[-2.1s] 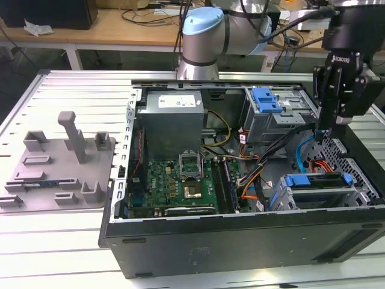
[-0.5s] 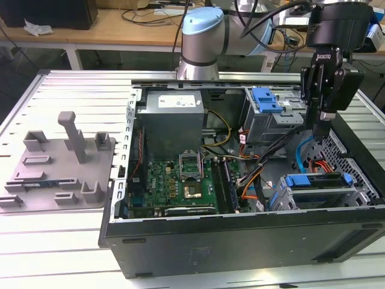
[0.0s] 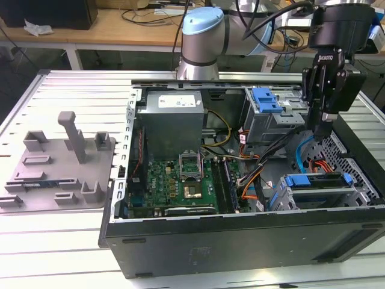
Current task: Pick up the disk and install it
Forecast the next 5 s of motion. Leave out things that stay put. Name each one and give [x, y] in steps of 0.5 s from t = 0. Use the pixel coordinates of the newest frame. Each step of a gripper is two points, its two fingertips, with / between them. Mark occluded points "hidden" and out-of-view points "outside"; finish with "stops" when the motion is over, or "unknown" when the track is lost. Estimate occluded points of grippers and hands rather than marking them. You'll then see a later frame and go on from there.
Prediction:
gripper: [311, 129]/[321, 135] [313, 131]/[317, 135] [313, 132]/[318, 135] [314, 133]/[319, 136] [315, 135]/[317, 136] [318, 141]/[319, 142] [319, 145]/[321, 147] [320, 150]/[322, 151] [318, 148]/[319, 150] [313, 142]/[314, 145] [313, 142]/[314, 145]

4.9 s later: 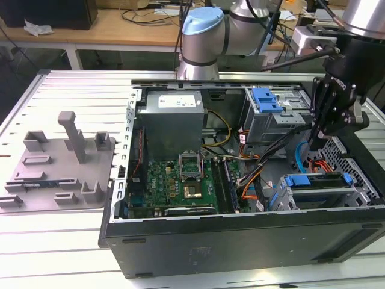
gripper: [313, 142]/[314, 145] [314, 144]/[315, 146] [315, 144]/[316, 147] [318, 149]/[319, 152] [321, 156]/[322, 159] [321, 158]/[323, 161] [322, 161]/[324, 164] [322, 161]/[324, 164] [323, 162]/[324, 165] [323, 163]/[324, 166] [323, 165]/[324, 168]

